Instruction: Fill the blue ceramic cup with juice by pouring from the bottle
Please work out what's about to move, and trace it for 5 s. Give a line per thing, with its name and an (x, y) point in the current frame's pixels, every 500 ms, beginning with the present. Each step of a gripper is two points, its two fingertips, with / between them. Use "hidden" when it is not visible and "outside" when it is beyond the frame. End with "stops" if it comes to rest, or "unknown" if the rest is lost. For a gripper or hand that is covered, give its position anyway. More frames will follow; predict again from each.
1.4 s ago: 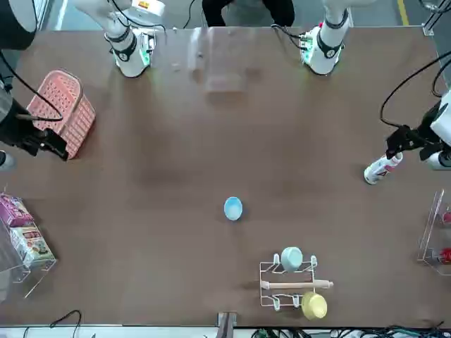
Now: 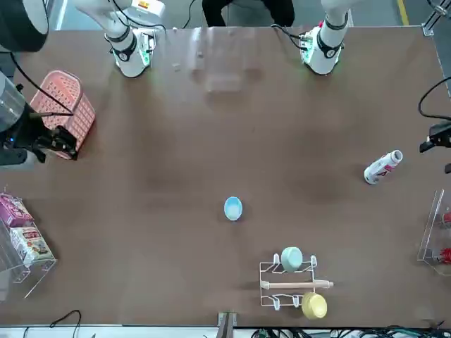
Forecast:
left gripper: (75, 159)/(77, 150) (109, 184)/(114, 168) (144, 209)/(150, 186) (178, 226)/(186, 198) (207, 214)/(215, 188) (213, 220)/(220, 193) (214, 225)/(221, 198) (218, 227)/(225, 200) (222, 225)/(229, 198) (227, 223)/(233, 198) (229, 223)/(236, 199)
right gripper: (421, 150)/(445, 172) (422, 149)/(440, 175) (423, 149)/(435, 178) (421, 148)/(429, 180) (410, 148)/(418, 177) (398, 151)/(403, 180) (390, 153)/(392, 182) (382, 158)/(384, 187) (375, 158)/(378, 187) (369, 158)/(372, 185) (369, 161)/(371, 183)

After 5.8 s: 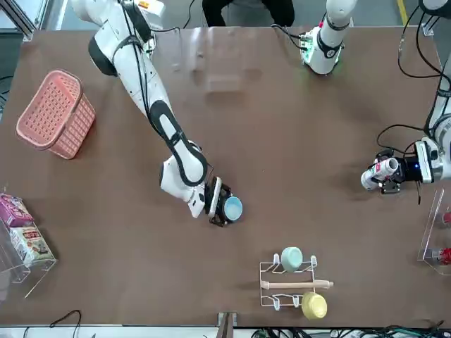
white juice bottle with pink label: (378, 174) (360, 187) (333, 199) (310, 208) (295, 210) (284, 210) (272, 210) (268, 210) (264, 210) (262, 210) (260, 211)
right gripper: (369, 168)/(371, 187) (350, 181)/(353, 200) (325, 192)/(327, 211) (303, 201)/(305, 219) (289, 203)/(291, 221) (278, 202)/(281, 221) (267, 201)/(271, 220) (261, 201)/(267, 220) (256, 201)/(262, 220) (252, 202)/(259, 221) (250, 202)/(259, 222)

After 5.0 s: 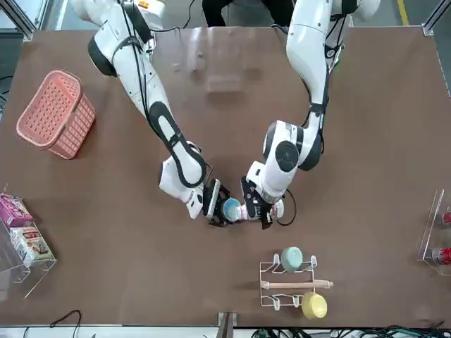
white juice bottle with pink label: (260, 211) (260, 210) (261, 210) (262, 212) (263, 214) (263, 214) (261, 214) (259, 214) (260, 213) (277, 209) (295, 206)
right gripper: (250, 202)/(259, 222) (249, 203)/(260, 223) (249, 203)/(260, 223) (249, 204)/(261, 225) (249, 206)/(262, 227) (249, 206)/(263, 227) (249, 206)/(261, 227) (247, 206)/(258, 226) (250, 205)/(259, 224) (270, 201)/(277, 221) (290, 197)/(296, 218)

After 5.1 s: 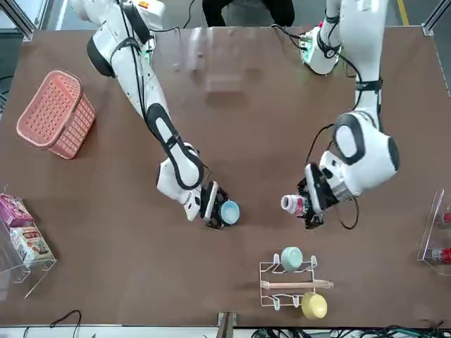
white juice bottle with pink label: (298, 205) (325, 196) (354, 190) (372, 184) (379, 183) (386, 181) (388, 179) (385, 177) (381, 177) stops
left gripper: (228, 226)/(234, 206) (228, 226)/(233, 206) (227, 228)/(233, 204) (223, 229)/(231, 202) (218, 230)/(226, 202) (213, 230)/(221, 203) (193, 236)/(201, 208) (165, 249)/(176, 220) (140, 246)/(148, 233) (109, 226)/(111, 220) (64, 201)/(66, 194)
right gripper: (295, 196)/(300, 217) (320, 188)/(325, 208) (345, 182)/(351, 202) (364, 178)/(370, 197) (370, 176)/(376, 195) (375, 175)/(382, 194) (377, 174)/(383, 192) (374, 172)/(380, 190) (370, 171)/(376, 189) stops

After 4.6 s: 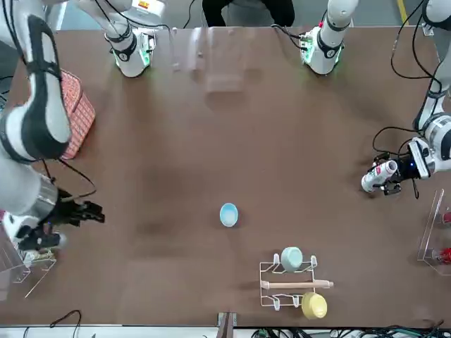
left gripper: (103, 222)/(104, 215) (54, 196)/(56, 188) (51, 187)/(53, 180) (48, 179)/(49, 171) (46, 174)/(47, 166) (45, 172)/(47, 164) (45, 172)/(47, 164) (46, 172)/(48, 164) (46, 173)/(49, 165) stops
right gripper: (369, 170)/(374, 189) (369, 169)/(376, 189) (372, 166)/(380, 189) (375, 164)/(383, 189) (382, 161)/(390, 188) (391, 159)/(400, 184) (409, 156)/(419, 184) (419, 154)/(430, 187) (411, 154)/(427, 185) (397, 153)/(419, 178) (382, 153)/(412, 172)

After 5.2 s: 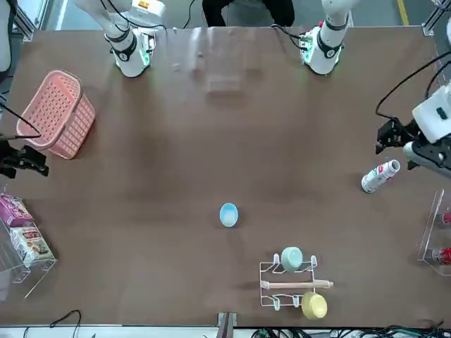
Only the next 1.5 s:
right gripper: (376, 153)/(409, 169) (372, 146)/(407, 163) (373, 142)/(382, 140) (366, 139)/(370, 134)

